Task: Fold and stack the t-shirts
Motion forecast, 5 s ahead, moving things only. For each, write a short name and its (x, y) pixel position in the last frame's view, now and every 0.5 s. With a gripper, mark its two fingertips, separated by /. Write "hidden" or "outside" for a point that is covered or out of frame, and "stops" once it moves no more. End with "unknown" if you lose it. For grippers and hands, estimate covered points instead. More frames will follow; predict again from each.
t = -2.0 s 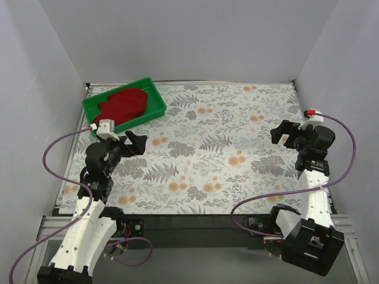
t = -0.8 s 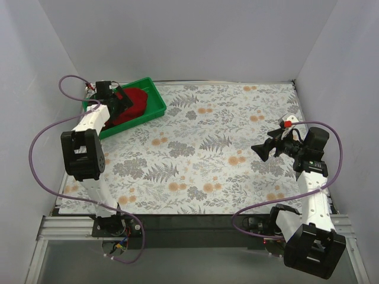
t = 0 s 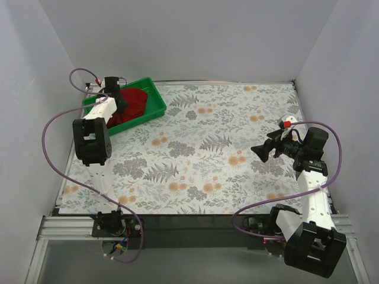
red t-shirt: (123, 106) (140, 77) (179, 99) (196, 149) (205, 156) (207, 156) (209, 156) (211, 156) stops
robot's left gripper: (121, 109)/(123, 108) (133, 58)/(135, 57) (166, 71)/(168, 71) (206, 135)/(207, 135) (220, 144)/(223, 144) (205, 136)/(221, 140) (171, 155)/(189, 154) (167, 159)/(185, 156) (170, 159)/(188, 157) stops
robot's right gripper: (252, 146)/(267, 134) (252, 147)/(267, 134) (254, 146)/(270, 134) (253, 149)/(267, 131) (244, 158)/(254, 138) (237, 161)/(246, 143) (221, 147)/(238, 137) (229, 141)/(238, 137) (232, 142)/(246, 137) (224, 144)/(240, 139) (250, 143)/(251, 142)

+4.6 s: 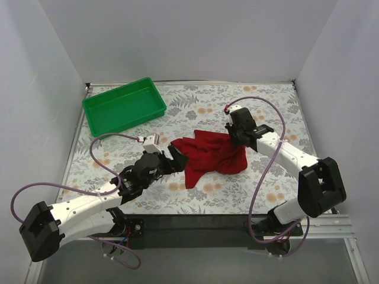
red t-shirt: (211, 156) (213, 156) (215, 156) (216, 156) (216, 156) (217, 155) (216, 139) (215, 119) (204, 118) (199, 148) (209, 172)
robot's left gripper: (170, 159)/(188, 157) (172, 158)/(190, 157) (190, 142)/(205, 141) (194, 139)/(207, 140) (198, 139)/(207, 139) (205, 138)/(207, 138) (196, 98)/(198, 98) (153, 68)/(155, 68) (130, 61)/(133, 62) (144, 23)/(146, 23) (218, 111)/(219, 111)
robot's right gripper: (233, 141)/(237, 140) (255, 149)/(256, 149) (260, 164)/(261, 163) (261, 164)/(262, 163) (259, 165)/(260, 164) (258, 149)/(259, 148) (265, 117)/(266, 116) (274, 94)/(275, 92) (269, 104)/(270, 102) (271, 108)/(272, 106) (266, 151)/(267, 150)

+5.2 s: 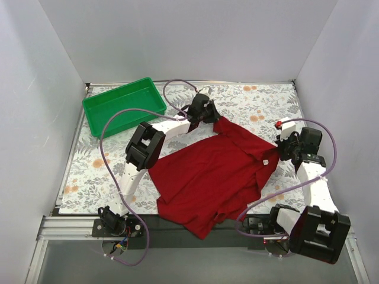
robot's left gripper: (220, 117)/(221, 116) (225, 93)/(237, 93) (171, 120)/(188, 121) (162, 161)/(177, 157) (164, 170)/(177, 165) (163, 171)/(176, 166) (160, 166)/(173, 161) (157, 168)/(171, 163) (155, 169)/(169, 164) stops
robot's right gripper: (277, 149)/(279, 148) (274, 142)/(293, 131) (250, 155)/(259, 141) (252, 163)/(258, 152) (258, 153)/(259, 152) (274, 144)/(289, 142) (253, 141)/(263, 126) (228, 129)/(234, 119) (218, 131)/(223, 122) (216, 132)/(220, 126) (218, 128)/(219, 127)

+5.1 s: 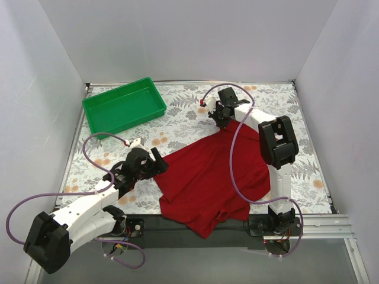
red t-shirt: (218, 174) (219, 172) (220, 172) (218, 159) (222, 135) (234, 92) (240, 131) (218, 156) (208, 165) stops
robot's left gripper: (154, 170)/(167, 164) (147, 172)/(161, 165) (151, 165)/(157, 162) (154, 140)/(156, 139) (131, 97)/(133, 96) (64, 71)/(66, 70) (77, 66)/(79, 66) (148, 105)/(150, 104) (156, 115)/(158, 114) (159, 110)/(161, 109) (156, 106)/(169, 104)
robot's right gripper: (218, 126)/(219, 125) (230, 107)/(231, 107) (234, 108)/(235, 107) (259, 91)/(260, 91) (303, 52)/(305, 51) outside outside (286, 92)/(287, 91) (269, 99)/(270, 99) (270, 90)/(271, 90) (263, 92)/(279, 88)

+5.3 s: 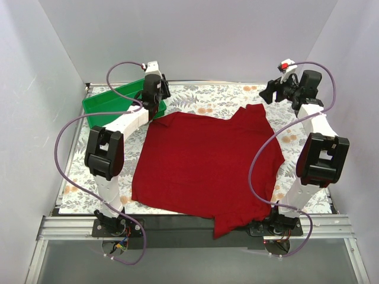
red t-shirt: (208, 165) (208, 165) (208, 165) (208, 165) (214, 161) (220, 157) (226, 154) stops
green plastic tray: (124, 107) (121, 107) (118, 106) (113, 106) stops
robot's left gripper: (163, 89)/(168, 88) (175, 104)/(177, 104) (162, 107)/(165, 106) (158, 107)/(168, 105) (150, 118)/(163, 115) (149, 142)/(161, 138) (149, 143)/(162, 138) (162, 125)/(173, 121) (170, 125)/(181, 123) (169, 118)/(180, 118) (173, 118)/(182, 119)
robot's right gripper: (260, 93)/(271, 87) (251, 124)/(254, 122) (252, 124)/(255, 122) (262, 131)/(272, 127) (272, 149)/(284, 147) (280, 142)/(281, 142) (288, 121)/(291, 120) (275, 113)/(288, 108) (265, 116)/(276, 111) stops

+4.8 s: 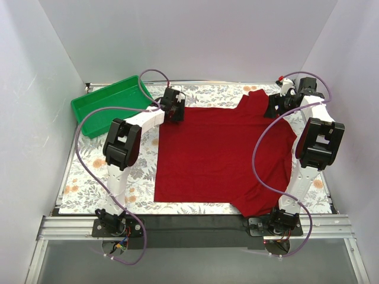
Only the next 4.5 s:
robot's left gripper: (172, 117)/(181, 118) (172, 119)/(181, 120) (166, 113)/(176, 111) (169, 116)/(176, 115) (168, 116)/(175, 115) (169, 117)/(175, 117) (171, 115)/(173, 115) (173, 109)/(175, 108) (171, 110)/(177, 110) (171, 118)/(178, 119)
robot's right gripper: (265, 116)/(275, 113) (264, 116)/(275, 113) (261, 122)/(271, 119) stops

